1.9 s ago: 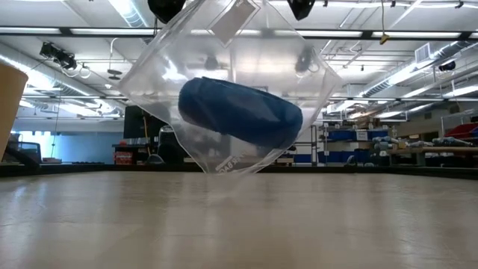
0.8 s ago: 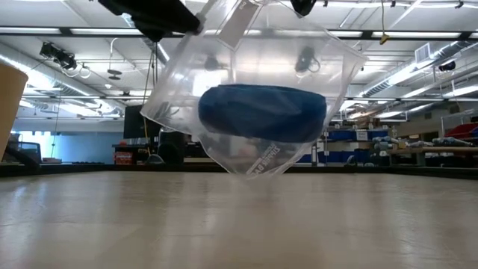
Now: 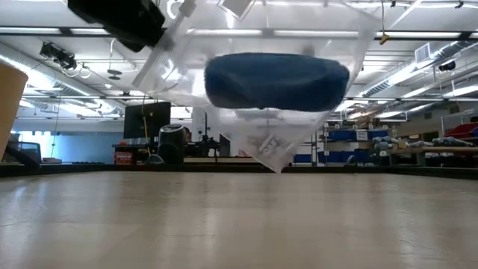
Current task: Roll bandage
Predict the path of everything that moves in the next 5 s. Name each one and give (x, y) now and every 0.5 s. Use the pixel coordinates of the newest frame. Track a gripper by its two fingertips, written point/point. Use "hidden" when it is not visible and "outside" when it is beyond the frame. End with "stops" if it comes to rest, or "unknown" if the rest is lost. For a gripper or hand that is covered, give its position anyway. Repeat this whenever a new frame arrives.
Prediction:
clear zipper bag: (258, 61) (245, 54) (243, 62) (246, 61) (249, 59) (257, 47) (258, 53) (255, 58) (253, 61) (252, 63) (251, 66)
blue bandage roll: (276, 81) (270, 80) (270, 89) (270, 86) (270, 83) (279, 71) (277, 78) (270, 84) (262, 88) (254, 92) (246, 96)
robot's left gripper: (171, 50)/(170, 48) (186, 12)/outside outside outside (201, 9)/outside outside (203, 9)/(202, 6) (192, 29)/(191, 26) (169, 44)/(167, 41) (158, 69)/(156, 68) (189, 25)/(188, 23)

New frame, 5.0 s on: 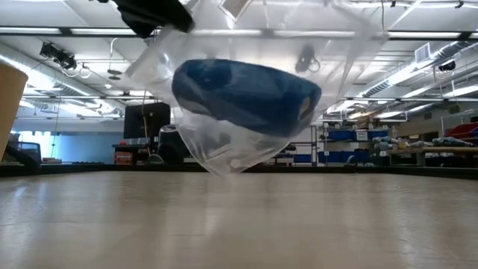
clear zipper bag: (251, 66) (247, 63) (243, 76) (244, 77) (248, 77) (250, 73) (248, 73) (226, 58) (113, 30) (30, 7) hidden
blue bandage roll: (246, 96) (257, 95) (249, 110) (250, 111) (253, 112) (258, 105) (257, 104) (226, 92) (111, 55) (29, 22) hidden
robot's left gripper: (189, 25)/(188, 23) (197, 19)/(197, 17) (185, 43)/(184, 41) (162, 70)/(159, 68) (145, 85)/(142, 84) (153, 71)/(143, 66) (206, 4)/outside (221, 32)/(216, 27) outside outside outside

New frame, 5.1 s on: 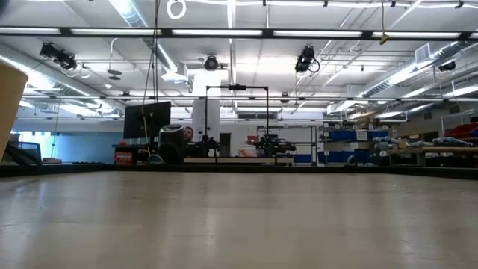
tan plastic bin: (0, 116) (0, 116) (0, 116) (0, 116) (0, 114) (5, 110) (11, 106) (21, 104) (50, 107) (79, 111) (91, 112)
robot's right gripper: outside outside (53, 19)/(73, 38) (27, 72)/(53, 86) (6, 63)/(35, 82) (26, 81)/(29, 82) (36, 74)/(37, 74) (22, 27)/(26, 29) (105, 102)/(105, 102) (187, 111)/(187, 111) (235, 2)/(235, 2)

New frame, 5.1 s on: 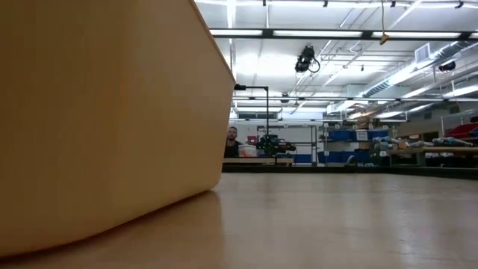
tan plastic bin: (93, 112) (94, 112) (96, 112) (96, 112) (96, 112) (106, 110) (159, 110) (227, 117) (240, 118) stops
robot's left gripper: outside (145, 33)/(145, 33) (101, 58)/(89, 56) (66, 24)/outside outside (29, 140)/(29, 140) (123, 140)/(123, 140) (156, 137)/(156, 137) (155, 55)/(155, 55) (105, 30)/(105, 30) (96, 33)/(95, 33)
robot's right gripper: outside outside (305, 17)/(305, 17) (303, 34)/(298, 36) (269, 92)/(268, 92) (251, 91)/(251, 92) (268, 118)/(268, 118) (312, 95)/(312, 95) (326, 72)/(326, 72) (356, 49)/(356, 49) (385, 51)/(385, 51)

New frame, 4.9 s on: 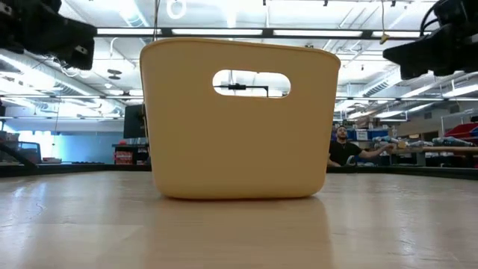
robot's left gripper: (94, 29)/(94, 29) (105, 58)/(105, 58) (113, 64)/(113, 64) (121, 69)/(121, 69) (130, 79)/(129, 79) (131, 81)/(131, 81) (132, 78)/(131, 78) (132, 64)/(132, 64) stops
robot's right gripper: (382, 55)/(382, 55) (382, 60)/(382, 60) (377, 67)/(377, 67) (373, 71)/(373, 71) (367, 82)/(367, 83) (370, 75)/(370, 75) stops

